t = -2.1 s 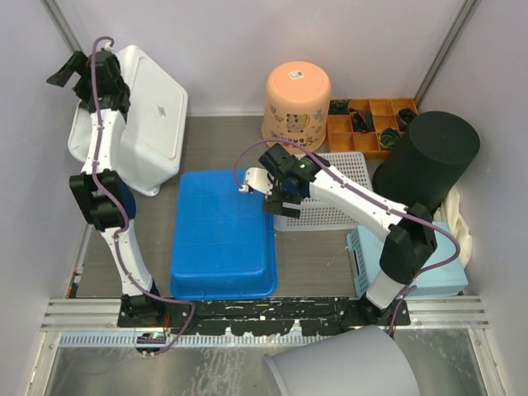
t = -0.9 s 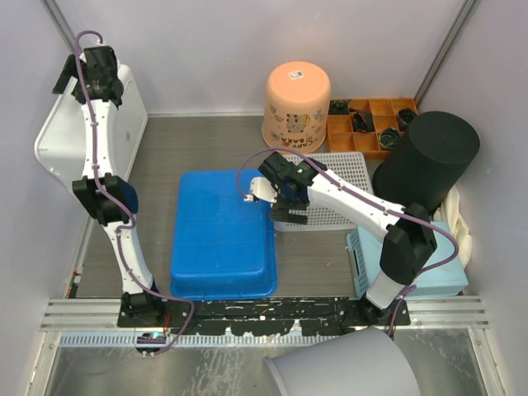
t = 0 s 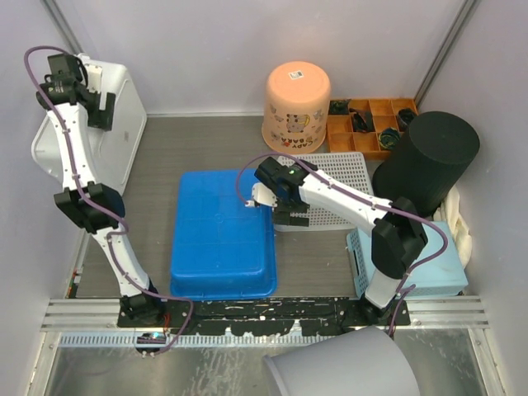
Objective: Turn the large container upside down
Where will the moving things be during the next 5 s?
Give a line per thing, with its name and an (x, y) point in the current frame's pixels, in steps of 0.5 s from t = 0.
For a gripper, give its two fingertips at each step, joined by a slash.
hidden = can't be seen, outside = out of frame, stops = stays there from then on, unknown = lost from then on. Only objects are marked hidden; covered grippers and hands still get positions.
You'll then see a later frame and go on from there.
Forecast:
left gripper: (108, 130)/(92, 126) (111, 126)/(99, 113) (115, 122)/(105, 100) (118, 118)/(112, 87) (120, 114)/(116, 74) (88, 115)/(78, 76) (71, 121)/(58, 82) (67, 123)/(52, 85) (64, 125)/(46, 88) (65, 126)/(50, 89) (59, 126)/(51, 112)

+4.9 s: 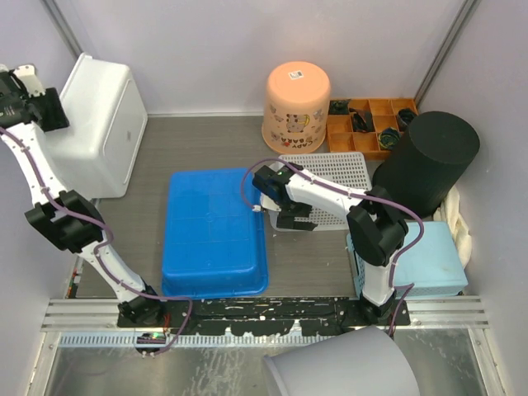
large white plastic tub: (92, 128) (108, 126) (126, 125) (165, 139) stops
left gripper: (67, 126)/(54, 89) (74, 123)/(69, 114) (94, 120)/(91, 117) (125, 135)/(121, 137) (132, 147)/(128, 151) (132, 142)/(128, 147) (131, 131)/(129, 136) (141, 130)/(150, 99) (136, 143)/(162, 113) (141, 158)/(171, 133) (143, 155)/(161, 140)
right gripper: (316, 227)/(311, 211) (316, 227)/(311, 212) (317, 228)/(311, 212) (318, 228)/(312, 213) (304, 212)/(302, 196) (286, 179)/(287, 166) (269, 176)/(270, 163) (285, 207)/(282, 193) (297, 216)/(293, 201) (301, 216)/(298, 200) (305, 217)/(301, 201)

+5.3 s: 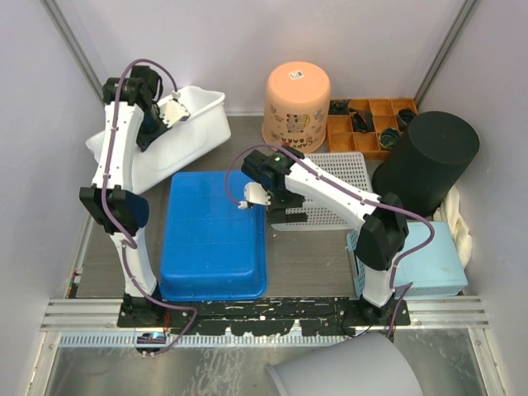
large white plastic tub: (162, 139) (169, 124) (170, 109) (157, 116) (150, 126) (148, 124) (149, 122) (161, 124) (158, 124) (155, 127) (150, 135)
left gripper: (143, 150)/(152, 142) (144, 139)/(147, 134) (141, 126)/(137, 123) (124, 112)/(121, 113) (114, 104)/(111, 108) (113, 101)/(109, 105) (115, 100)/(112, 103) (134, 107)/(130, 110) (130, 111)/(126, 112) (124, 114)/(121, 116) (114, 121)/(110, 125)

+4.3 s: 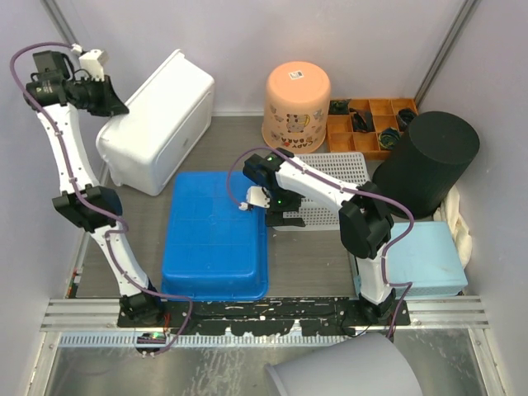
large white plastic tub: (157, 124) (152, 132) (145, 137) (142, 139) (144, 142) (142, 143) (138, 141) (139, 138) (157, 134) (160, 132) (145, 124)
left gripper: (129, 111)/(125, 113) (118, 118)/(115, 121) (107, 122)/(104, 126) (105, 124)/(96, 133) (111, 129)/(91, 147) (116, 137)/(87, 151) (116, 140)/(94, 145) (116, 136)/(113, 135) (138, 130)/(134, 129) (139, 126)/(135, 127) (112, 111)/(108, 115)

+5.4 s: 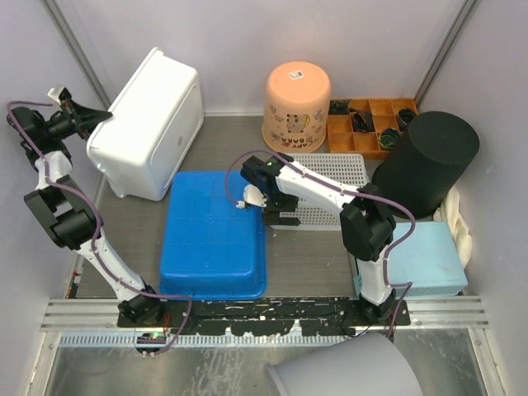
large white plastic tub: (146, 126) (141, 108) (135, 89) (138, 109) (142, 135) (125, 132) (112, 129) stops
left gripper: (113, 114)/(108, 118) (107, 108)/(102, 112) (101, 103)/(97, 106) (102, 114)/(98, 118) (105, 128)/(101, 132) (86, 123)/(82, 128) (71, 119)/(67, 124) (66, 118)/(63, 124) (67, 118)/(63, 124) (75, 126)/(70, 132) (82, 132)/(76, 139)
right gripper: (300, 222)/(297, 205) (300, 222)/(297, 205) (300, 222)/(297, 205) (299, 222)/(297, 205) (299, 223)/(296, 205) (296, 221)/(293, 204) (294, 219)/(290, 202) stops

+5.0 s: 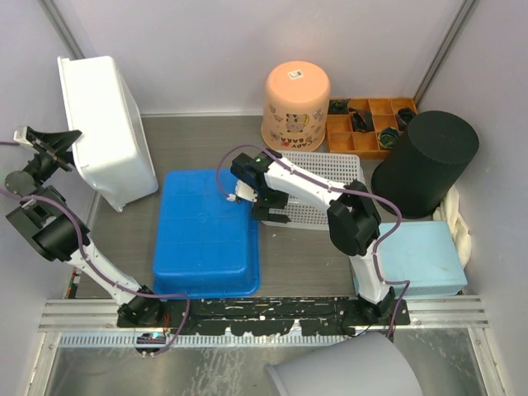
large white plastic tub: (109, 132) (112, 133) (131, 137) (145, 131) (145, 140) stops
left gripper: (82, 132)/(76, 139) (90, 134)/(83, 139) (115, 126)/(108, 131) (142, 118)/(136, 122) (141, 112)/(136, 103) (97, 95)/(71, 71) (67, 101)/(34, 62) (68, 134)/(37, 89) (98, 186)/(74, 145) (122, 221)/(103, 182) (100, 166)/(84, 126)
right gripper: (290, 220)/(287, 203) (290, 221)/(287, 204) (290, 221)/(287, 204) (290, 221)/(287, 204) (290, 221)/(287, 204) (290, 222)/(287, 204) (290, 222)/(287, 205) (278, 205)/(272, 185) (249, 162)/(234, 135) (239, 151)/(215, 122) (306, 223)/(305, 206)

